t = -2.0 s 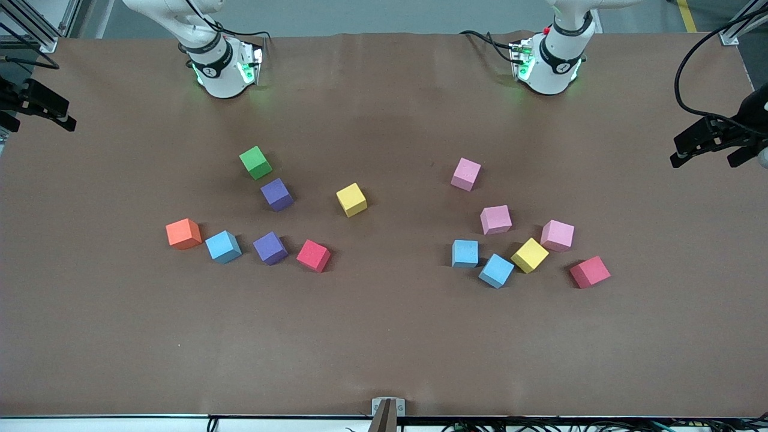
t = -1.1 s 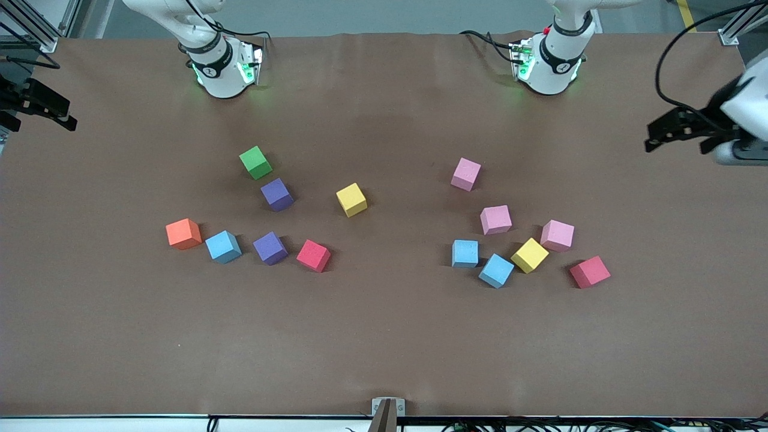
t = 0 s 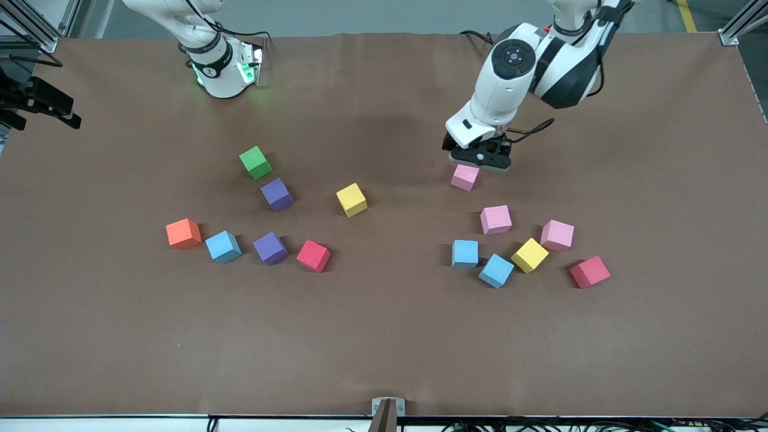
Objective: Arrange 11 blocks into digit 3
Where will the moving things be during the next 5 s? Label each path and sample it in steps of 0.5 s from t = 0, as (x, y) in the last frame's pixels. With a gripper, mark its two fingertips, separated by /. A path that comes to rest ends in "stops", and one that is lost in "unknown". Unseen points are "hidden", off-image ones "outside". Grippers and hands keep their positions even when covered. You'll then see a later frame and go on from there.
pink cube: (466, 174) (466, 174) (466, 174) (465, 174) (464, 175) (458, 179) (429, 166) (402, 162) (386, 164) stops
robot's left gripper: (454, 158)/(488, 164) (449, 158)/(479, 166) (448, 159)/(477, 170) (452, 161)/(479, 172) (456, 166)/(481, 176) (455, 176)/(472, 179) (421, 164)/(438, 165) (389, 155)/(406, 156) (376, 162)/(393, 163) (371, 164)/(395, 165) (372, 168)/(402, 168)
robot's right gripper: (27, 126)/(78, 124) (27, 125)/(78, 124) (28, 125)/(79, 124) (29, 125)/(79, 124) (27, 124)/(79, 123) (21, 126)/(73, 125) (45, 165)/(91, 166) (55, 180)/(99, 183) (82, 186)/(119, 204) (180, 220)/(201, 250) (213, 234)/(229, 264)

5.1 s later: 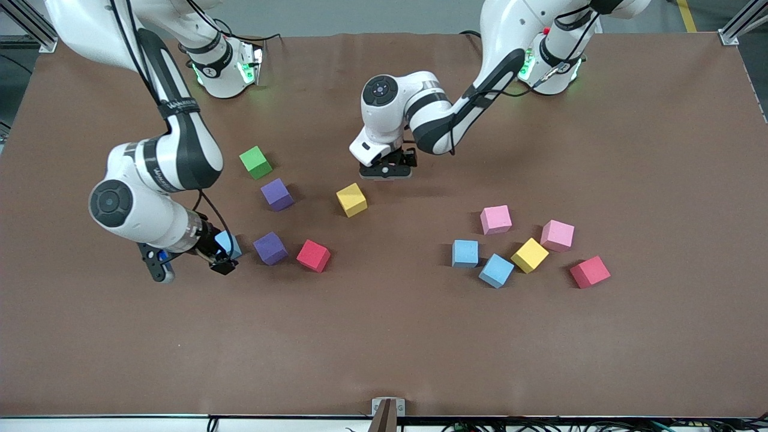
pink cube: (496, 220) (496, 220) (496, 220) (496, 220) (496, 220) (495, 220) (478, 211) (450, 189) (434, 167) (422, 160) (414, 164)
purple cube: (270, 248) (270, 248) (270, 248) (270, 248) (270, 248) (270, 248) (269, 241) (275, 220) (295, 193) (317, 172) (336, 162)
robot's left gripper: (374, 170)/(404, 169) (419, 202)/(452, 196) (471, 217)/(504, 209) (490, 222)/(522, 215) (486, 223)/(517, 216) (482, 220)/(510, 215) (475, 219)/(494, 213) (444, 189)/(456, 174) (431, 171)/(434, 153) (420, 168)/(420, 150) (413, 171)/(413, 153)
robot's right gripper: (217, 235)/(233, 264) (234, 241)/(249, 269) (246, 239)/(261, 265) (256, 235)/(271, 261) (259, 236)/(273, 260) (266, 240)/(275, 256) (264, 237)/(271, 254) (277, 208)/(281, 228) (296, 184)/(296, 203) (319, 162)/(317, 180) (339, 152)/(338, 170)

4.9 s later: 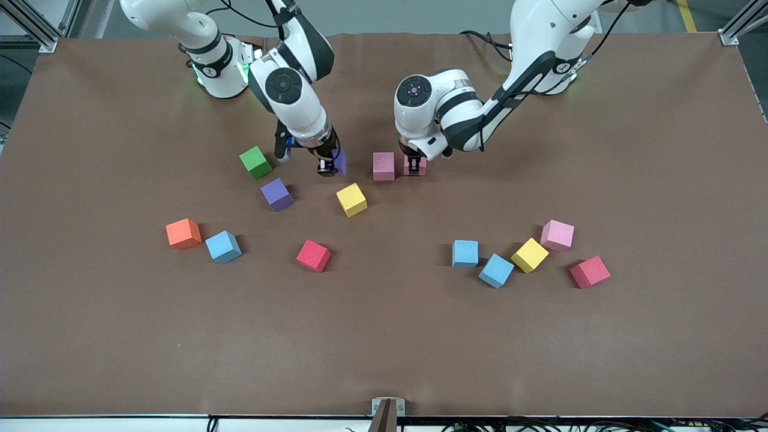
purple cube: (334, 162) (344, 163) (350, 164) (353, 166) (356, 168) (359, 167) stops
robot's left gripper: (414, 169)/(414, 151) (411, 176)/(410, 158) (406, 174)/(406, 158) (405, 176)/(405, 156) (405, 181)/(405, 153) (417, 168)/(419, 139) (447, 199)/(464, 170) (457, 218)/(486, 200) (456, 240)/(489, 234) (455, 246)/(488, 246) (449, 244)/(482, 244)
robot's right gripper: (335, 153)/(334, 171) (345, 154)/(345, 171) (350, 155)/(350, 172) (354, 157)/(355, 173) (356, 159)/(356, 175) (358, 160)/(358, 177) stops

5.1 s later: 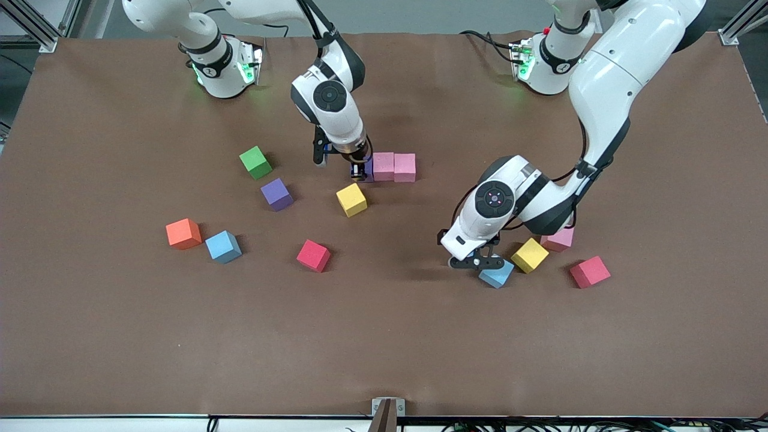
robot's left gripper: (449, 244)/(481, 243) (449, 247)/(481, 248) (453, 251)/(484, 252) (457, 253)/(478, 253) (461, 258)/(481, 256) (457, 254)/(474, 244) (456, 256)/(465, 239) stops
robot's right gripper: (363, 161)/(363, 176) (364, 160)/(364, 175) (365, 159)/(365, 174) (365, 159)/(365, 174) (365, 159)/(365, 174) (364, 156)/(364, 177) (362, 154)/(362, 180) (363, 151)/(363, 178) (354, 145)/(356, 174) (314, 159)/(320, 188) (294, 176)/(304, 204)

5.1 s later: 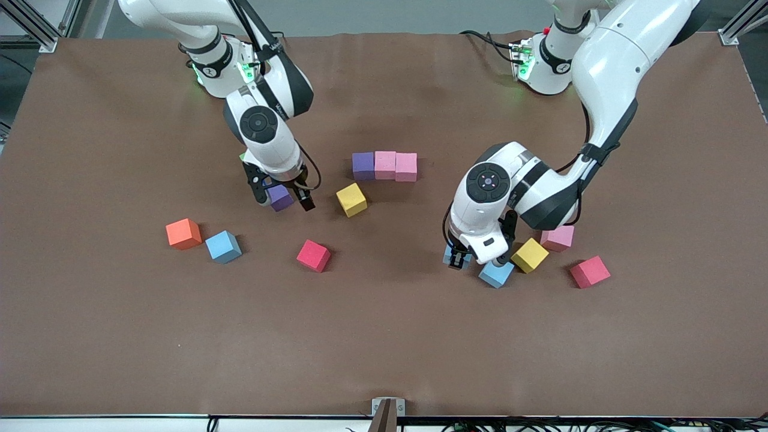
robot's right gripper: (298, 178)/(309, 205) (320, 176)/(336, 200) (331, 186)/(347, 210) (334, 189)/(350, 213) (338, 187)/(353, 209) (342, 187)/(355, 207) (345, 191)/(355, 205) (347, 195)/(359, 206) (346, 197)/(361, 203) (343, 191)/(360, 194) (350, 192)/(367, 194)

